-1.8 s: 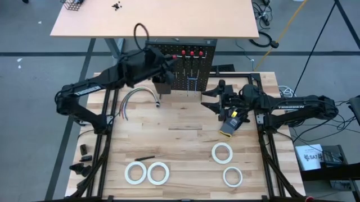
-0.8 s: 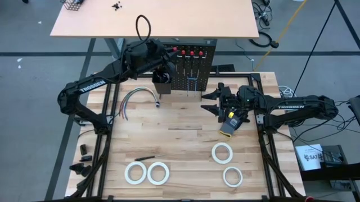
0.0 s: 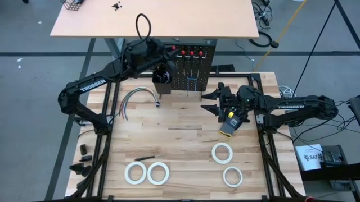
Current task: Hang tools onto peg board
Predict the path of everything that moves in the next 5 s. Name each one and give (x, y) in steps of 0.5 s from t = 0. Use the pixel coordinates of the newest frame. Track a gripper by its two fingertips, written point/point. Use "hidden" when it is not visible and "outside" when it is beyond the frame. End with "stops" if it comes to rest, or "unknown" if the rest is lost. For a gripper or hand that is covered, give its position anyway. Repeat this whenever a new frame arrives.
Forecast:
black screwdriver with red cap: (149, 158) (149, 158) (149, 158) (149, 158) (149, 158) (149, 158) (149, 158) (152, 155) hidden (166, 140) (172, 138)
robot's left gripper: (175, 46)/(178, 49) (173, 45)/(177, 49) (156, 64)/(158, 69) (147, 123)/(147, 128) (150, 146)/(150, 152) (150, 156)/(150, 161) (149, 155)/(149, 160) (153, 152)/(153, 152) (162, 141)/(162, 142) (166, 141)/(166, 141) (173, 139)/(173, 139)
robot's right gripper: (201, 106)/(201, 97) (201, 106)/(201, 98) (198, 105)/(199, 98) (189, 119)/(189, 111) (187, 129)/(187, 121) (187, 129)/(187, 120) (187, 129)/(187, 120) (186, 125)/(187, 116) (183, 123)/(184, 114) (186, 131)/(185, 123) (186, 136)/(183, 126)

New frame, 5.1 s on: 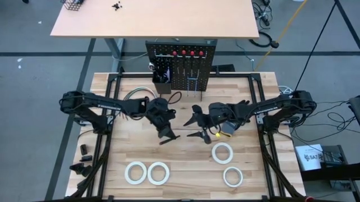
black screwdriver with red cap: (174, 138) (176, 134) (176, 134) (176, 134) (176, 133) (187, 146) (185, 138) (179, 120) (174, 91) (173, 87) (173, 87)
robot's left gripper: (175, 138)/(175, 138) (177, 134)/(177, 134) (176, 135)/(176, 135) (177, 134)/(177, 134) (177, 132)/(178, 133) (177, 126)/(176, 130) (171, 109)/(168, 115) (163, 91)/(161, 100) (171, 85)/(170, 94) (168, 80)/(167, 88) (167, 77)/(166, 84)
robot's right gripper: (186, 136)/(184, 126) (188, 135)/(186, 126) (188, 132)/(187, 127) (187, 130)/(187, 129) (188, 130)/(188, 130) (197, 143)/(197, 142) (199, 140)/(199, 140) (191, 117)/(191, 117) (185, 96)/(185, 96) stops

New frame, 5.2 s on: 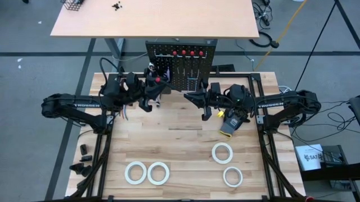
black screwdriver with red cap: (173, 88) (174, 87) (170, 83) (167, 72) (168, 63) (168, 62) (169, 60) (169, 60) (169, 61) stops
robot's left gripper: (167, 78)/(167, 83) (167, 80)/(167, 82) (168, 78)/(169, 79) (162, 60)/(163, 61) (167, 54)/(168, 54) (165, 49)/(166, 50) (168, 51)/(169, 51) (168, 51)/(171, 54) (162, 51)/(165, 54) (146, 77)/(148, 81) (156, 109)/(158, 112)
robot's right gripper: (184, 95)/(184, 95) (184, 96)/(184, 95) (191, 92)/(192, 85) (198, 89)/(199, 82) (198, 93)/(199, 86) (198, 94)/(199, 87) (198, 94)/(199, 87) (198, 94)/(199, 87) (198, 94)/(199, 87) (198, 95)/(199, 88) (198, 97)/(200, 90)

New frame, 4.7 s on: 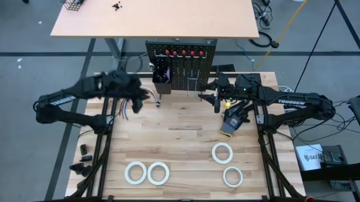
white tape roll: (222, 153) (222, 153) (222, 153) (222, 153) (222, 153) (223, 153) (224, 154) (224, 154) (221, 152) (208, 142) (198, 120)
robot's left gripper: (148, 92)/(150, 95) (159, 119)/(160, 123) (160, 136)/(160, 140) (161, 142)/(161, 146) (161, 142)/(161, 146) (161, 141)/(161, 145) (161, 140)/(161, 144) (161, 139)/(162, 143) (161, 138)/(162, 142) (166, 127)/(168, 130) (168, 119)/(170, 121)
robot's right gripper: (198, 95)/(200, 88) (201, 103)/(203, 96) (215, 129)/(216, 122) (222, 144)/(223, 136) (220, 152)/(219, 144) (218, 150)/(217, 143) (220, 149)/(219, 143) (223, 149)/(221, 142) (224, 147)/(224, 143) (207, 132)/(207, 130) (199, 112)/(200, 109)

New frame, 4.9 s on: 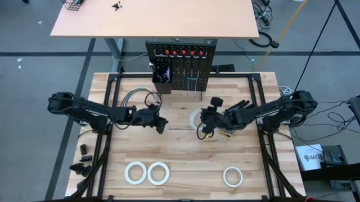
white tape roll: (199, 120) (195, 120) (192, 120) (193, 120) (193, 119) (193, 119) (192, 119) (192, 118) (191, 115) (191, 113) (191, 109)
robot's left gripper: (166, 120)/(168, 122) (179, 120)/(180, 120) (181, 120)/(183, 120) (185, 116)/(188, 119) (188, 118)/(192, 120) (187, 119)/(190, 120) (186, 121)/(187, 122) (183, 116)/(184, 118) (184, 113)/(184, 115) (183, 113)/(183, 115) (181, 110)/(181, 117)
robot's right gripper: (201, 112)/(202, 110) (193, 111)/(194, 109) (193, 112)/(194, 110) (194, 112)/(195, 109) (197, 112)/(198, 110) (197, 110)/(198, 108) (194, 121)/(197, 113) (211, 118)/(212, 109) (203, 117)/(203, 109) (200, 116)/(200, 110) (201, 112)/(201, 110)

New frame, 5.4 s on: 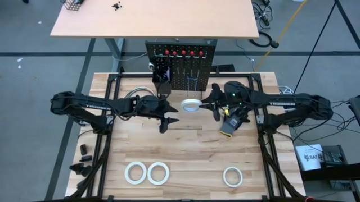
white tape roll: (191, 105) (191, 98) (192, 95) (191, 94) (192, 94) (191, 94) (191, 94) (191, 94) (191, 91) (191, 88) (192, 85)
robot's right gripper: (199, 107)/(199, 104) (198, 97)/(199, 95) (198, 95)/(199, 93) (197, 98)/(200, 90) (203, 92)/(206, 84) (202, 98)/(203, 93) (195, 97)/(195, 97) (192, 95)/(192, 95) (191, 95)/(191, 95) (193, 90)/(193, 90) (194, 83)/(194, 83)

